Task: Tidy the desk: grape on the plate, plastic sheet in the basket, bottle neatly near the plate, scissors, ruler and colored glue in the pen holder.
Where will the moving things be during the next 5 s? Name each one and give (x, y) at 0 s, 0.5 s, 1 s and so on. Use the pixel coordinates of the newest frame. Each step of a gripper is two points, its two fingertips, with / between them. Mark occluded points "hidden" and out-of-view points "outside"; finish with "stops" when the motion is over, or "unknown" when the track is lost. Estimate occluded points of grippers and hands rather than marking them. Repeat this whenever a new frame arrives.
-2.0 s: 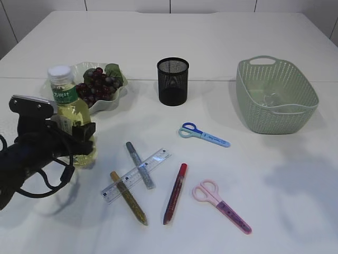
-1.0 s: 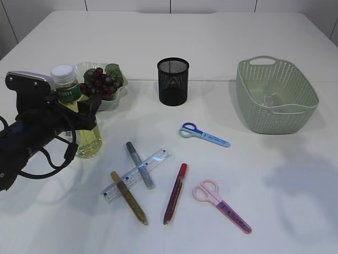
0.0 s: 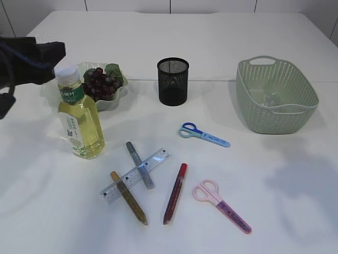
robot's left gripper: (40, 44)/(64, 49) outside/(14, 124) outside outside/(1, 167) stops
robot's right gripper: outside outside (277, 177)/(305, 166) (230, 180)/(253, 169) (218, 194)/(237, 180) (214, 203)/(233, 189) (208, 211)/(225, 195) (205, 207)/(223, 192) (206, 206)/(223, 192) (207, 210)/(223, 195) (209, 208)/(220, 198)

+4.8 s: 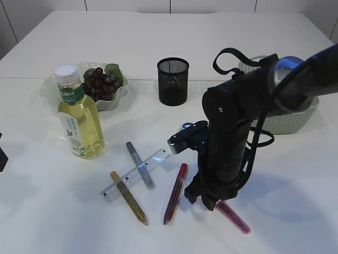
pink scissors: (220, 204) (218, 203) (215, 196) (203, 131) (185, 57) (171, 44) (169, 44) (172, 59) (176, 78) stops
robot's left gripper: outside/(2, 164) outside/(2, 164) outside/(2, 164) outside/(2, 164) outside/(1, 167) outside stops
robot's right gripper: (208, 209)/(222, 196) (210, 207)/(218, 199) (208, 201)/(216, 194) (195, 130)/(203, 127) (181, 57)/(188, 57) (166, 42)/(173, 40) (166, 30)/(173, 28) (161, 41)/(171, 39) (157, 39)/(169, 36) (187, 44)/(200, 42) (205, 87)/(214, 80)

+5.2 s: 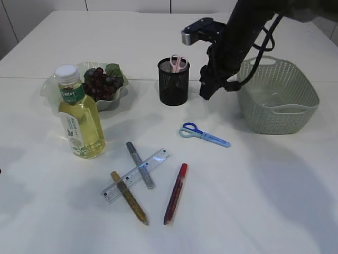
blue scissors: (202, 135) (202, 135) (202, 135) (202, 135) (202, 135) (202, 135) (202, 135) (202, 135) (201, 136) (196, 136) (186, 103)
robot's right gripper: (203, 95)/(211, 87) (197, 123)/(205, 113) (194, 129)/(202, 119) (195, 140)/(203, 129) (196, 140)/(204, 129) (196, 139)/(203, 128) (196, 139)/(204, 129) (197, 143)/(205, 133) (198, 141)/(204, 134) (197, 140)/(201, 136) (194, 114)/(199, 112)

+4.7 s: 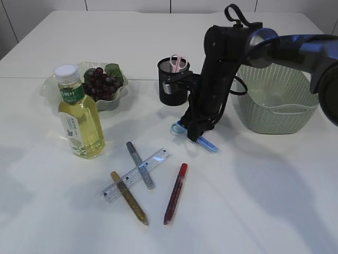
blue scissors: (193, 135) (182, 84) (175, 51) (172, 32) (169, 41) (171, 69) (173, 78) hidden (173, 78) hidden hidden
robot's right gripper: (193, 139)/(197, 135) (189, 94)/(193, 92) (170, 29)/(176, 29) (169, 17)/(174, 16) (165, 43)/(170, 42) (161, 48)/(171, 46) (184, 41)/(197, 39) (169, 77)/(184, 71) (161, 96)/(176, 89) (164, 149)/(175, 137) (164, 152)/(166, 136)

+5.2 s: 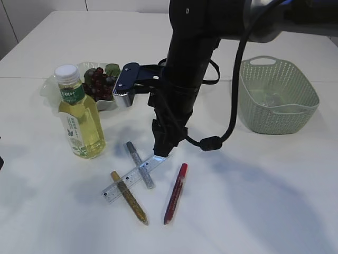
clear plastic ruler: (136, 175) (136, 175) (136, 175) (136, 175) (136, 175) (136, 175) (136, 175) (139, 174) (130, 161) (143, 124) (173, 72)
robot's left gripper: outside outside/(1, 162) stops
robot's right gripper: (160, 154)/(161, 138) (151, 167)/(140, 152) (128, 178)/(118, 163) (132, 181)/(119, 163) (139, 187)/(126, 171) (139, 186)/(127, 169) (140, 187)/(128, 171) (138, 184)/(129, 173) (130, 171)/(122, 159) (136, 134)/(129, 122) (170, 81)/(169, 70)

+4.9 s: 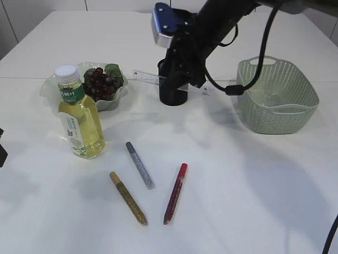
clear plastic ruler: (172, 84) (177, 38) (169, 30) (170, 32) (172, 33) (170, 42) (171, 70) (171, 70) (171, 71) hidden (171, 71)
robot's left gripper: outside/(2, 159) outside/(1, 163) outside stops
robot's right gripper: (165, 90)/(162, 79) (170, 36)/(174, 27) (161, 26)/(167, 20) (162, 23)/(168, 19) (164, 23)/(171, 19) (162, 36)/(169, 32) (159, 42)/(168, 37) (163, 32)/(175, 31) (179, 34)/(193, 39) (176, 61)/(190, 63) (158, 134)/(173, 134)

